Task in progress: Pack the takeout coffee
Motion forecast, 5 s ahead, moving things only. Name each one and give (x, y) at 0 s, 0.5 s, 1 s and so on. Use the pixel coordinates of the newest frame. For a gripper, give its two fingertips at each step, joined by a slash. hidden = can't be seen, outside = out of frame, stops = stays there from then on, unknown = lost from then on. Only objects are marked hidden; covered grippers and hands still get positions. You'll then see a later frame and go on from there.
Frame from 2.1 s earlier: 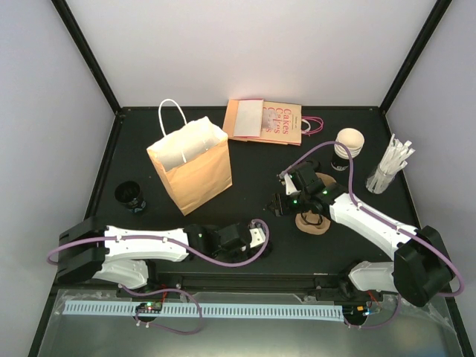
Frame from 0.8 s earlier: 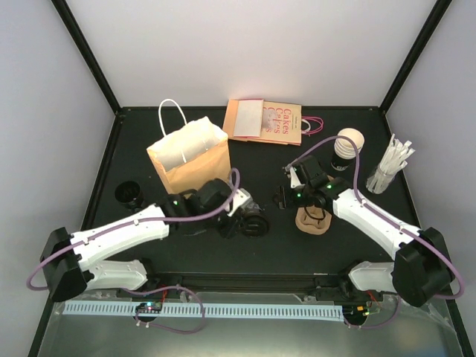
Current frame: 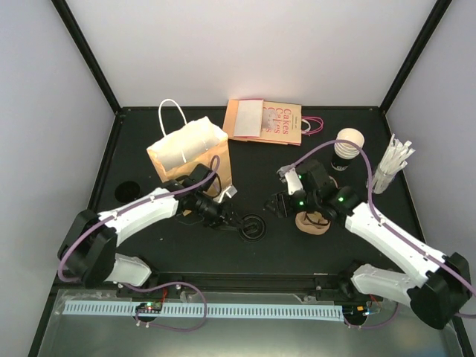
robot's left gripper: (238, 228)/(243, 226) (241, 231)/(246, 228) (241, 231)/(245, 228) (240, 231)/(246, 227) (239, 231)/(246, 227) (239, 231)/(246, 227) (226, 231)/(244, 225) (225, 231)/(243, 244) (238, 216)/(255, 239) (243, 217)/(258, 240) (248, 218)/(261, 238)
robot's right gripper: (265, 205)/(278, 200) (257, 220)/(270, 211) (253, 214)/(274, 198) (249, 236)/(265, 217) (250, 240)/(266, 220) (248, 238)/(264, 218) (247, 233)/(264, 215) (262, 203)/(280, 196) (270, 202)/(288, 198) (278, 198)/(297, 195) (279, 200)/(297, 198)

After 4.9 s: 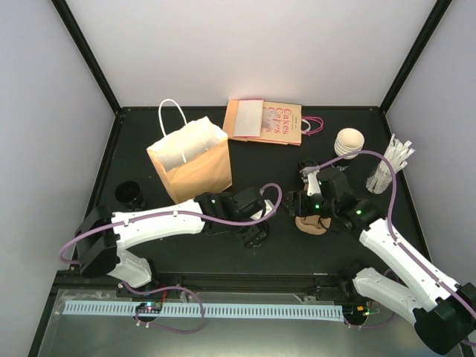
robot's right gripper: (279, 200)/(297, 198) (278, 201)/(296, 199) (273, 214)/(284, 213) (272, 231)/(279, 231) (270, 231)/(274, 230) (269, 232)/(272, 231) (270, 229)/(274, 229) (269, 223)/(273, 223) (267, 222)/(271, 222) stops

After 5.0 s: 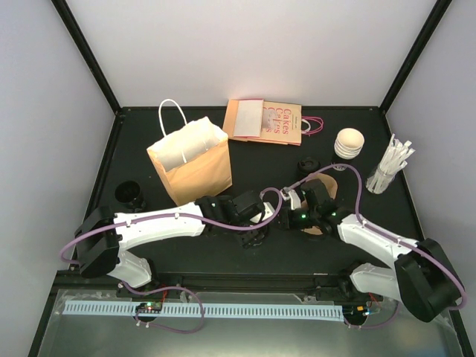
black lidded coffee cup: (255, 231) (255, 231) (255, 231) (259, 233) (264, 235) (265, 236) (265, 236) (265, 236) (266, 236) (266, 237) (259, 240)
robot's left gripper: (248, 221)/(259, 240) (248, 222)/(259, 240) (247, 222)/(259, 240) (250, 223)/(261, 242) (257, 225)/(267, 244) (258, 226)/(268, 245) (258, 226)/(268, 245) (258, 226)/(268, 245) (259, 227)/(269, 246) (259, 227)/(268, 246) (253, 229)/(260, 250)
robot's right gripper: (265, 222)/(269, 223) (263, 221)/(268, 222) (262, 220)/(266, 220) (259, 216)/(264, 216) (257, 216)/(262, 217) (260, 218)/(264, 218) (260, 219)/(263, 218) (259, 219)/(262, 219) (265, 209)/(271, 209) (275, 206)/(281, 207) (275, 220)/(280, 220)

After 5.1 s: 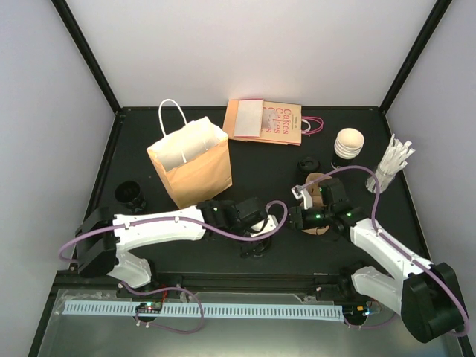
black lidded coffee cup: (258, 240) (254, 232) (254, 234) (251, 229) (249, 229) (244, 227) (242, 229) (241, 231) (240, 233) stops
robot's left gripper: (251, 230)/(259, 250) (242, 215)/(250, 233) (243, 218)/(246, 236) (238, 212)/(245, 231) (244, 215)/(247, 237) (242, 217)/(243, 239) (241, 218)/(242, 241) (240, 218)/(240, 241) (239, 220)/(239, 243) (238, 223)/(237, 246) (238, 224)/(237, 247)
robot's right gripper: (275, 220)/(280, 220) (275, 219)/(280, 219) (274, 219)/(279, 218) (274, 218)/(279, 217) (275, 219)/(280, 218) (276, 224)/(280, 223) (274, 228)/(277, 227) (267, 234)/(271, 233) (267, 235)/(270, 234) (267, 237)/(271, 236) (265, 240)/(268, 239)

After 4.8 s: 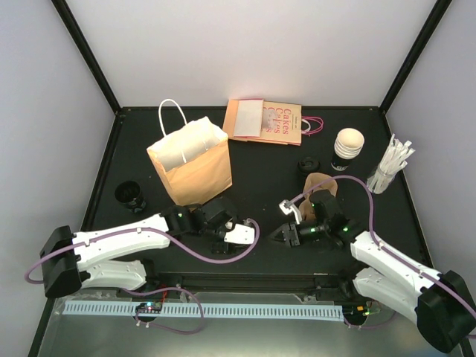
robot's right gripper: (266, 240)/(269, 239) (258, 238)/(261, 237) (257, 230)/(261, 229) (258, 234)/(261, 233) (258, 234)/(261, 233) (257, 234)/(260, 233) (256, 234)/(258, 233) (260, 227)/(262, 227) (259, 220)/(261, 220) (256, 226)/(258, 226) (252, 228)/(254, 227)

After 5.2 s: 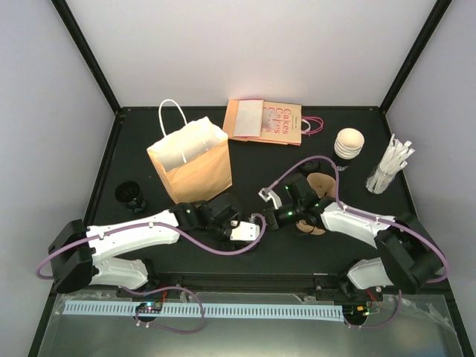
black lidded coffee cup: (245, 237) (245, 237) (250, 235) (251, 230) (249, 225) stops
robot's left gripper: (245, 229)/(244, 252) (246, 229)/(245, 251) (248, 226)/(250, 248) (244, 220)/(253, 240) (241, 213)/(254, 230) (239, 212)/(253, 228) (240, 212)/(254, 228) (240, 212)/(254, 228) (240, 212)/(254, 228) (240, 214)/(253, 230) (240, 216)/(254, 232)
robot's right gripper: (251, 228)/(253, 227) (252, 227)/(254, 226) (266, 214)/(269, 213) (271, 220)/(275, 219) (269, 231)/(273, 230) (267, 235)/(270, 235) (264, 233)/(268, 233) (263, 232)/(266, 231) (261, 230)/(264, 229) stops

